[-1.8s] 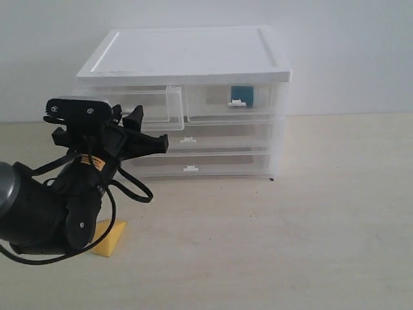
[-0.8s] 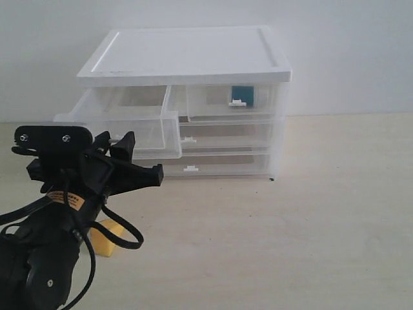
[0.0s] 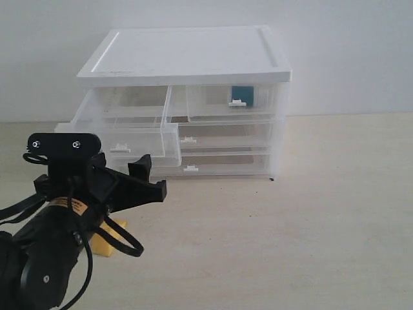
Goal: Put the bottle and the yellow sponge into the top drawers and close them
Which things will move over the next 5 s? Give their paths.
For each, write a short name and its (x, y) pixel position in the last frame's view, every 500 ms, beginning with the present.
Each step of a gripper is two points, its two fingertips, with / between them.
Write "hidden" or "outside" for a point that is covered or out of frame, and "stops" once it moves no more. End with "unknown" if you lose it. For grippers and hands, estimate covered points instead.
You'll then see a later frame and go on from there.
robot's left gripper: (102, 155)/(147, 158) (94, 142)/(142, 158) (145, 201)/(164, 218) outside (48, 259)/(97, 299) (51, 227)/(104, 245) (61, 225)/(111, 239) (74, 225)/(123, 241) (79, 212)/(128, 229) (119, 242)/(161, 274) (61, 217)/(114, 234)

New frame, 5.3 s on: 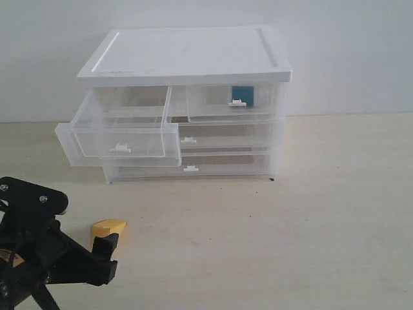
yellow wedge sponge: (108, 236) (108, 236) (108, 236) (110, 238) (112, 239) (116, 247) (130, 258) (146, 198) (122, 118) (123, 103) (126, 117)
robot's left gripper: (53, 221)/(114, 240) (65, 220)/(121, 234) (75, 209)/(129, 221) (79, 218)/(130, 232) (97, 226)/(118, 233) (98, 232)/(119, 244) (122, 239)/(139, 264) (162, 167)/(169, 202) (117, 94)/(121, 124) (121, 88)/(125, 110) (119, 95)/(124, 115)

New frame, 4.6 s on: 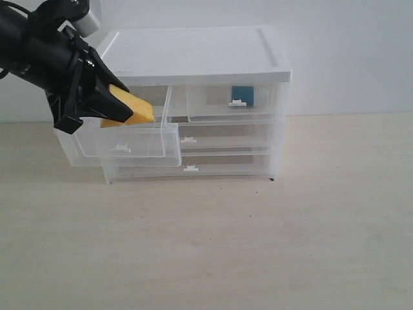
yellow wedge sponge: (126, 108) (127, 121) (127, 132) (127, 132) (127, 132) (127, 132) (127, 131) (128, 128) (128, 126) (134, 114) (136, 106)
small clear plastic drawer: (122, 127) (122, 127) (122, 127) (122, 127) (122, 127) (122, 127) (123, 125) (124, 124) (124, 122) (131, 111) (135, 104)
robot's left gripper: (122, 93)/(126, 114) (119, 95)/(124, 115) (117, 79)/(128, 107) (106, 47)/(114, 59) (105, 113)/(106, 115) (97, 160)/(98, 162) (111, 121)/(112, 123) (109, 125)/(110, 127) (109, 143)/(111, 144) (110, 104)/(112, 106) (104, 101)/(106, 102)

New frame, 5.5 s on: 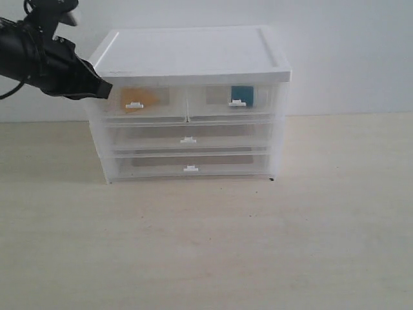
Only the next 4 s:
robot's left gripper: (97, 86)/(99, 87) (17, 70)/(20, 71) outside outside outside outside outside outside outside

